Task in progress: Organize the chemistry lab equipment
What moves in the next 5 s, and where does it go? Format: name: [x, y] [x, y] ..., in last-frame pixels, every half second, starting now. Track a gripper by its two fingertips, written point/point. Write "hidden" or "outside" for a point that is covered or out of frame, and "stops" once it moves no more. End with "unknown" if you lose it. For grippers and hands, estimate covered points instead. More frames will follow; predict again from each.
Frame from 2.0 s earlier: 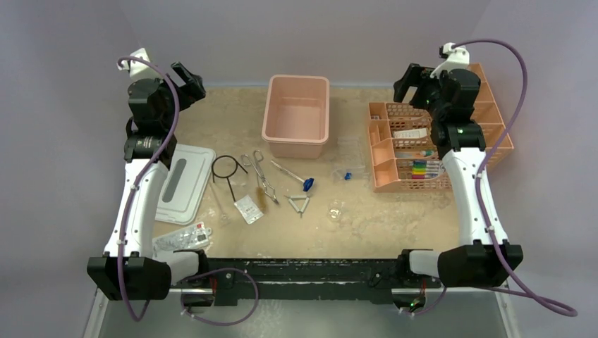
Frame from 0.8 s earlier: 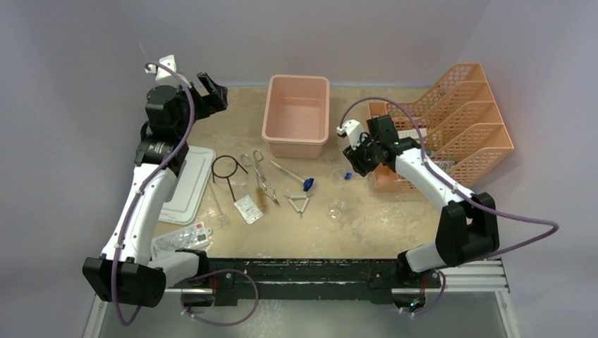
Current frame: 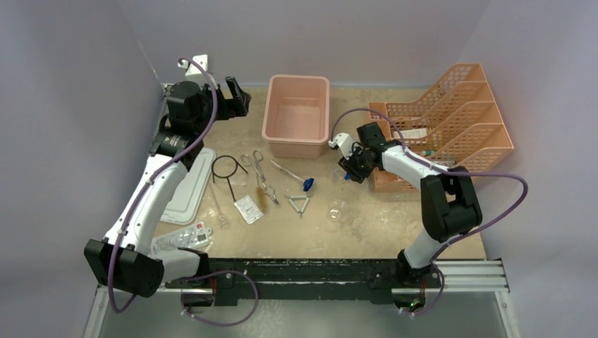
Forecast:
blue-capped test tube: [358, 179] [358, 179] [358, 179] [358, 179] [358, 178] [359, 177] [359, 176] [359, 176] [359, 175] [358, 169] [356, 152]
blue-capped test tube: [356, 182] [356, 182] [356, 182] [357, 182] [357, 181] [358, 180] [358, 180] [354, 187] [348, 198] [344, 204] [346, 204]
robot's left gripper: [222, 97]/[249, 95] [229, 98]/[256, 98] [230, 93]/[257, 94] [231, 94]/[258, 95] [230, 94]/[257, 96] [228, 93]/[256, 95] [227, 93]/[255, 94] [226, 93]/[254, 94] [226, 93]/[254, 94] [227, 93]/[255, 94] [248, 103]/[272, 100]
robot's right gripper: [352, 178]/[357, 171] [352, 179]/[355, 174] [351, 184]/[357, 174] [354, 177]/[358, 172] [357, 178]/[360, 174] [359, 175]/[361, 172] [359, 174]/[361, 171] [358, 177]/[361, 173] [358, 175]/[359, 175] [358, 167]/[359, 167] [357, 152]/[357, 152]

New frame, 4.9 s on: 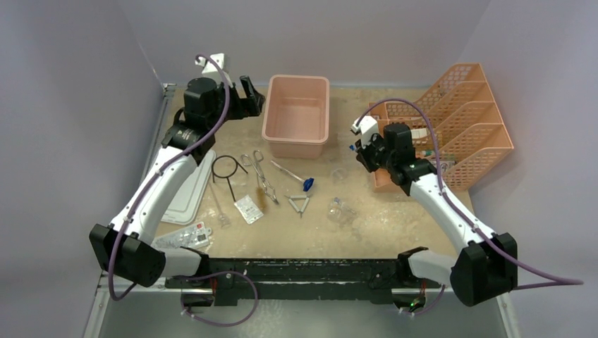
blue-capped test tube: [358, 156] [349, 136] [342, 110] [341, 106] [339, 108] [336, 117] [335, 127] [331, 132] [332, 133] [332, 134] [340, 124]
robot's left gripper: [239, 99]/[264, 97] [288, 126]/[309, 125] [316, 121]/[331, 121] [332, 123]/[341, 124] [338, 120]/[340, 121] [336, 125]/[338, 126] [331, 136]/[332, 137] [327, 136]/[329, 138] [326, 142]/[328, 143] [325, 141]/[327, 143] [308, 131]/[324, 140]
robot's right gripper: [358, 156]/[359, 155] [349, 134]/[349, 134] [343, 109]/[343, 109] [341, 106]/[342, 106] [339, 109]/[339, 109] [336, 105]/[346, 108] [339, 108]/[350, 115] [336, 118]/[340, 123] [335, 118]/[339, 122] [336, 122]/[338, 124] [345, 114]/[347, 115]

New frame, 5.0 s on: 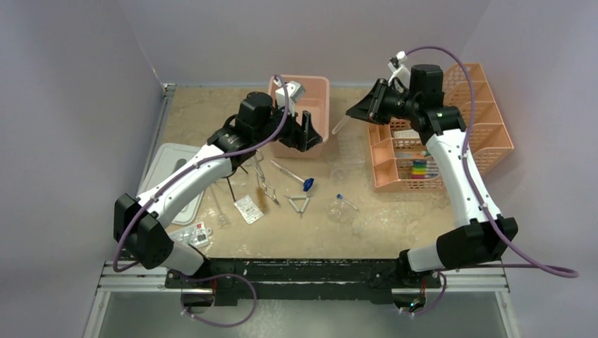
robot's left gripper: [305, 129]/[321, 138] [263, 117]/[285, 115] [213, 110]/[233, 99] [204, 115]/[221, 102] [204, 116]/[220, 103] [205, 119]/[221, 106] [204, 123]/[221, 110] stops
robot's right gripper: [348, 112]/[350, 113] [364, 118]/[366, 118] [348, 120]/[350, 120] [344, 124]/[346, 124] [343, 122]/[345, 122] [343, 123]/[345, 122] [343, 126]/[345, 126] [344, 128]/[345, 128] [346, 127]/[348, 126] [343, 130]/[351, 128] [343, 123]/[356, 122]

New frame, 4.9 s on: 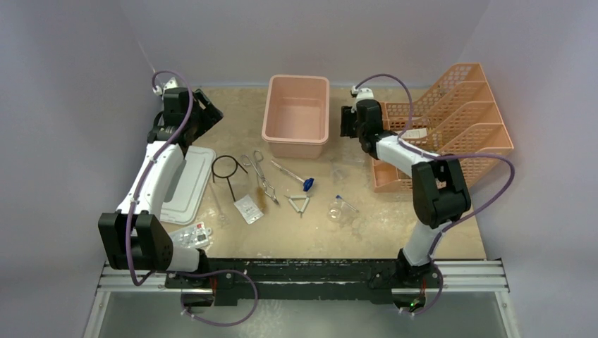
blue-capped test tube: [348, 203] [348, 203] [348, 203] [348, 203] [349, 202] [350, 202] [350, 193] [349, 160] [332, 138] [321, 128] [319, 133]
robot's left gripper: [204, 126]/[221, 113] [214, 118]/[231, 108] [246, 115]/[263, 111] [247, 114]/[263, 111] [247, 114]/[263, 110] [245, 113]/[261, 109] [244, 113]/[260, 109] [267, 123]/[282, 121] [301, 134]/[313, 132] [316, 134]/[322, 134] [320, 136]/[321, 136]
robot's right gripper: [342, 125]/[355, 124] [355, 131]/[369, 130] [353, 183]/[363, 183] [345, 201]/[354, 200] [346, 202]/[352, 201] [344, 196]/[349, 195] [349, 190]/[351, 190] [348, 152]/[350, 152] [331, 123]/[333, 124] [321, 118]/[323, 119] [319, 117]/[326, 121]

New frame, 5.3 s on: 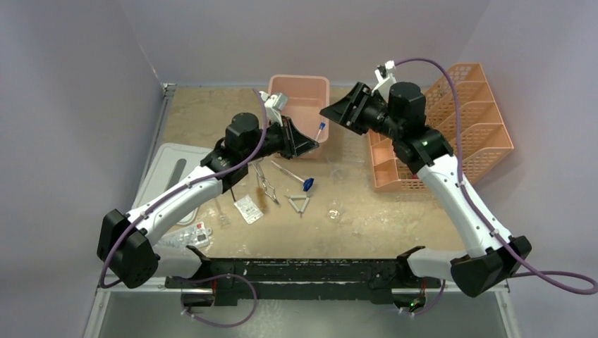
robot's left gripper: [316, 143]/[318, 143] [317, 150]/[318, 151] [315, 150]/[316, 151] [311, 148]/[315, 151] [279, 132]/[298, 135] [238, 129]/[258, 123] [206, 138]/[225, 126] [209, 131]/[227, 119] stops
robot's right gripper: [322, 111]/[332, 117] [322, 126]/[331, 131] [322, 133]/[324, 136] [323, 133]/[325, 134] [352, 121]/[354, 122] [365, 121]/[367, 121] [354, 123]/[356, 123] [349, 121]/[351, 121] [349, 124]/[351, 124] [349, 126]/[351, 126] [348, 130]/[351, 130]

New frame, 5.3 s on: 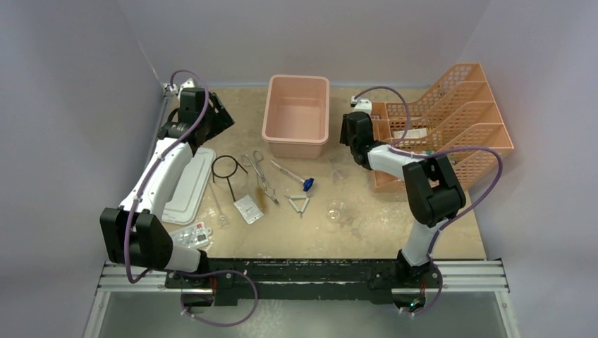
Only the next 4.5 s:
black metal ring tripod: [228, 173] [228, 173] [228, 173] [228, 173] [228, 173] [228, 173] [228, 173] [227, 172] [227, 140] [227, 110]
robot's left gripper: [213, 131]/[231, 120] [210, 131]/[228, 120] [204, 136]/[224, 127] [221, 139]/[239, 136] [229, 138]/[246, 134] [210, 146]/[226, 136] [203, 176]/[214, 168] [213, 173]/[215, 172] [212, 141]/[214, 140] [229, 92]/[231, 91]
robot's right gripper: [345, 132]/[354, 132] [348, 123]/[362, 125] [349, 118]/[362, 119] [344, 143]/[359, 141] [320, 171]/[335, 167] [291, 177]/[304, 170] [283, 172]/[296, 165] [283, 168]/[296, 162] [288, 156]/[302, 150] [319, 123]/[335, 121]

